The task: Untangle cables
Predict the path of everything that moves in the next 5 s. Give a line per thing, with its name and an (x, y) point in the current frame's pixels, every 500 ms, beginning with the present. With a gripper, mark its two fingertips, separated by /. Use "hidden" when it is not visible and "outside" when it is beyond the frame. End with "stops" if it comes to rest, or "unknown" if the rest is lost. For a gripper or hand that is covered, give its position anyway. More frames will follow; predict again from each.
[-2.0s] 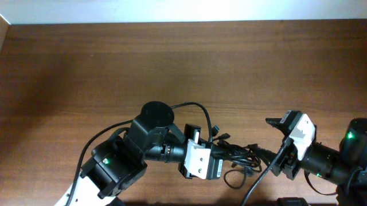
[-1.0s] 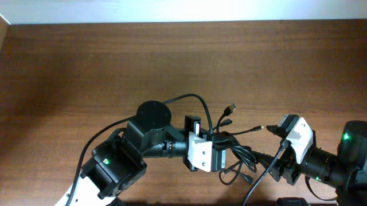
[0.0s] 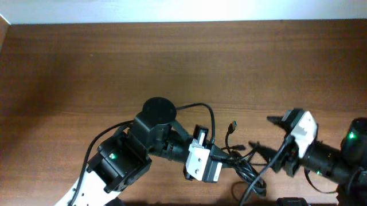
tangled black cable bundle: (244, 165) (247, 160) (249, 146) (242, 126) (236, 113) (234, 107) (238, 103) (245, 112) (247, 113) (243, 121) (242, 138)
robot's left gripper: (239, 163)/(238, 164) (239, 168)/(238, 169) (239, 135)/(239, 136) (229, 112)/(229, 113) (227, 102)/(228, 103) (218, 93)/(219, 93) (229, 96)/(230, 96) (234, 103)/(235, 104) (237, 102)/(238, 103) (211, 91)/(227, 109) (217, 106)/(222, 144)
robot's right gripper: (250, 141)/(266, 119) (270, 123)/(294, 114) (269, 135)/(293, 128) (263, 133)/(285, 125) (256, 126)/(276, 115) (258, 122)/(276, 112) (255, 121)/(275, 109) (245, 120)/(259, 105) (251, 112)/(255, 108) (255, 108)/(257, 106) (255, 130)/(256, 129)

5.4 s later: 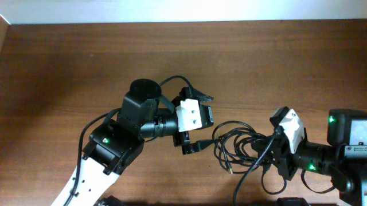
tangled black cable bundle: (242, 151) (244, 155) (247, 156) (245, 143) (240, 130) (242, 119) (251, 122) (255, 120) (253, 115) (251, 115) (248, 117)
robot's left gripper: (212, 100)/(219, 139) (245, 140)/(236, 174) (247, 153)/(247, 155) (247, 146)/(247, 148) (232, 124)/(233, 125) (239, 115)/(240, 116) (247, 117)/(248, 118) (250, 122)/(251, 123) (227, 102)/(239, 133) (217, 97)/(233, 127) (196, 93)/(221, 116)
robot's right gripper: (253, 145)/(254, 143) (252, 148)/(253, 146) (250, 153)/(254, 147) (253, 145)/(275, 129) (265, 132)/(292, 126) (252, 131)/(271, 127) (254, 121)/(274, 116) (265, 112)/(266, 112) (271, 109)/(271, 109) (271, 110)/(271, 110) (268, 114)/(268, 114)

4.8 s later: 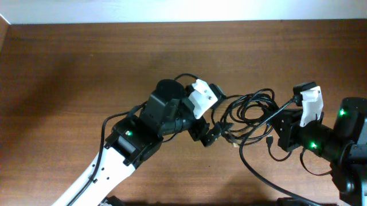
tangled black cable bundle: (248, 116) (247, 118) (247, 123) (246, 129) (248, 142) (247, 145) (245, 149) (243, 139) (241, 128) (244, 120) (256, 122)
robot's left gripper: (212, 97)/(231, 124) (189, 94)/(215, 115) (169, 92)/(196, 110) (173, 92)/(197, 119) (219, 107)/(228, 143) (233, 118)/(234, 157) (243, 135)/(242, 149) (241, 135)/(241, 135) (233, 119)/(234, 120) (234, 112)/(234, 113) (249, 117)/(250, 117)
robot's right gripper: (267, 112)/(268, 112) (269, 117)/(270, 116) (270, 117)/(270, 117) (269, 126)/(269, 126) (268, 134)/(268, 134) (268, 136)/(268, 136) (265, 140)/(266, 139) (262, 143)/(277, 132) (274, 134)/(292, 128) (277, 134)/(289, 130) (268, 132)/(272, 130)

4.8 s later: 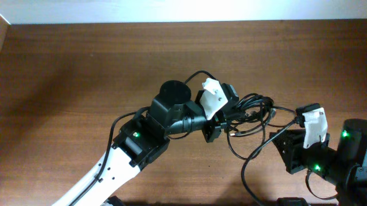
tangled black cable bundle: (251, 117) (256, 122) (252, 120) (253, 122) (254, 121) (257, 126) (260, 125) (257, 122) (253, 107) (255, 108) (258, 109)
robot's left gripper: (242, 111)/(243, 111) (250, 119)/(250, 120) (242, 114)/(242, 115) (250, 121)/(251, 122) (249, 114)/(249, 115) (253, 119)/(254, 120) (257, 121)/(257, 122) (253, 118)/(254, 119) (244, 104)/(244, 105) (246, 108)/(246, 109) (249, 109)/(249, 110)
robot's right gripper: (270, 134)/(276, 132) (269, 131)/(273, 129) (269, 130)/(275, 128) (265, 131)/(270, 128) (264, 133)/(269, 131) (262, 132)/(267, 130) (266, 131)/(271, 129) (254, 134)/(275, 128) (250, 129)/(268, 124) (254, 124)/(274, 122) (258, 115)/(279, 116)

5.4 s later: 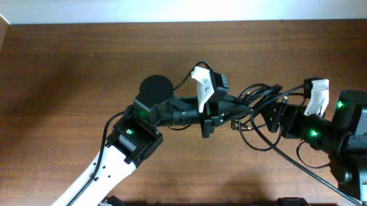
tangled black cable bundle: (260, 110) (254, 97) (240, 79) (228, 69) (240, 85) (251, 88) (255, 84) (232, 62) (216, 50) (216, 80) (218, 110)
robot's left gripper: (249, 106)/(249, 107) (251, 96)/(251, 96) (220, 66)/(221, 67) (203, 58)/(203, 59) (223, 75)/(223, 76) (243, 85)/(243, 85) (239, 75)/(239, 76) (209, 52)/(210, 53) (195, 41)/(195, 42) (202, 62)/(202, 63) (204, 107)/(204, 108)
robot's right gripper: (260, 104)/(281, 107) (263, 92)/(284, 95) (269, 95)/(291, 100) (269, 94)/(292, 99) (252, 94)/(273, 87) (254, 90)/(275, 84) (264, 82)/(289, 80) (266, 86)/(292, 84) (271, 88)/(298, 88) (259, 107)/(286, 95) (256, 128)/(283, 104)

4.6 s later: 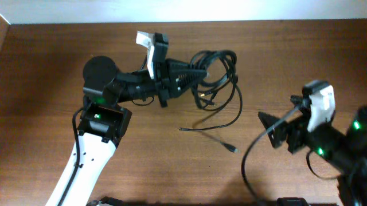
tangled black cable bundle: (216, 86) (218, 116) (228, 130) (237, 135) (240, 133) (240, 132) (240, 133) (241, 131) (249, 126) stops
robot's left gripper: (204, 72)/(204, 72) (204, 110)/(204, 111) (224, 122)/(223, 123) (232, 127)/(232, 128) (234, 124)/(234, 125) (234, 122)/(234, 123) (227, 93)/(213, 131) (232, 88)/(228, 120) (233, 84)/(249, 106) (223, 87)/(245, 103) (231, 93)/(241, 102)
robot's right gripper: (260, 114)/(290, 99) (253, 132)/(278, 105) (253, 134)/(272, 109) (252, 126)/(259, 113) (250, 128)/(259, 112) (255, 120)/(255, 119) (256, 119)/(256, 119) (257, 118)/(257, 117) (266, 110)/(267, 110) (265, 111)/(265, 111) (262, 111)/(262, 111)

